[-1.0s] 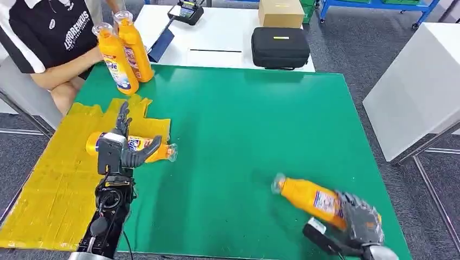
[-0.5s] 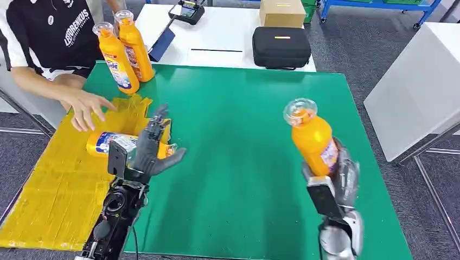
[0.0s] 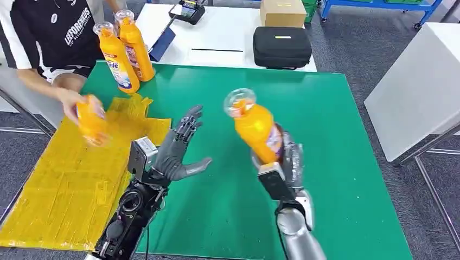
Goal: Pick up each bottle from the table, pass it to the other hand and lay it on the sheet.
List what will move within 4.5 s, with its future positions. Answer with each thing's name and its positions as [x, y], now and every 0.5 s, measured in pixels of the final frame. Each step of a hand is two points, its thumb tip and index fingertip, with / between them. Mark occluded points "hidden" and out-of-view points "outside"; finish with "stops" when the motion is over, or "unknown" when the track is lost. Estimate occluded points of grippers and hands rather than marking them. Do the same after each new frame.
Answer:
orange detergent bottle: [259, 132] [202, 141] [194, 141] [187, 141] [178, 141] [137, 130] [123, 134] [118, 150] [115, 153] [113, 156]
orange detergent bottle: [92, 121] [86, 63] stops
left robot hand: [210, 159]/[201, 106] [217, 152]/[206, 100] [212, 152]/[199, 101] [205, 149]/[201, 119] [192, 144]/[181, 116] [160, 132]/[142, 108] [148, 144]/[138, 110] [145, 153]/[135, 125] [142, 159]/[132, 128] [139, 165]/[128, 131]
right robot hand: [253, 154]/[275, 126] [204, 165]/[216, 133] [196, 167]/[207, 131] [188, 167]/[199, 131] [185, 177]/[199, 133] [217, 167]/[257, 123] [240, 158]/[288, 115] [248, 154]/[299, 112] [244, 153]/[294, 110] [241, 152]/[288, 108]
human hand: [97, 103]/[85, 125] [86, 75]/[96, 88] [98, 39]/[107, 46] [103, 53]/[110, 60] stops

